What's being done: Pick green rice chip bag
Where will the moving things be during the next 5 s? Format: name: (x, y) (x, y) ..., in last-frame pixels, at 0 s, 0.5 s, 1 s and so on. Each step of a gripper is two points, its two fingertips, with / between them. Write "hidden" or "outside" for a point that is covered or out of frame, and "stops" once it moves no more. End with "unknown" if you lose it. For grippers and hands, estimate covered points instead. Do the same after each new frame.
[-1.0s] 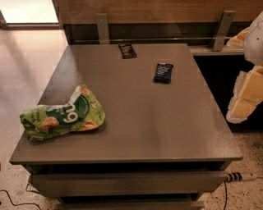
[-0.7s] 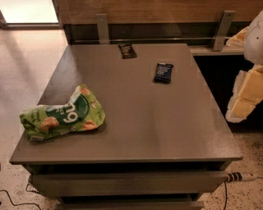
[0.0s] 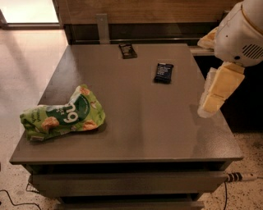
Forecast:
green rice chip bag: (64, 116) (64, 116) (64, 116) (64, 116) (64, 116) (64, 116) (64, 116) (63, 116) (60, 117) (59, 118) (56, 119)
robot gripper: (203, 115)/(199, 44) (169, 117)/(163, 51) (138, 122)/(132, 60) (131, 119)/(126, 60) (119, 117)/(112, 62) (106, 115)/(95, 65) (92, 119)/(78, 71) (83, 130)/(69, 81) (76, 140)/(65, 94) (74, 137)/(65, 99) (72, 135)/(66, 109)

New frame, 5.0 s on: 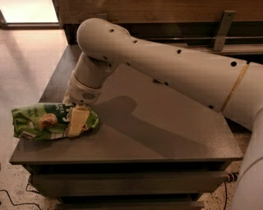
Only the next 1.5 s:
green rice chip bag: (56, 119) (56, 119) (55, 107) (53, 95)
robot gripper: (72, 135)/(66, 109) (72, 135)/(66, 109) (73, 122)/(66, 96) (74, 109)/(66, 83)

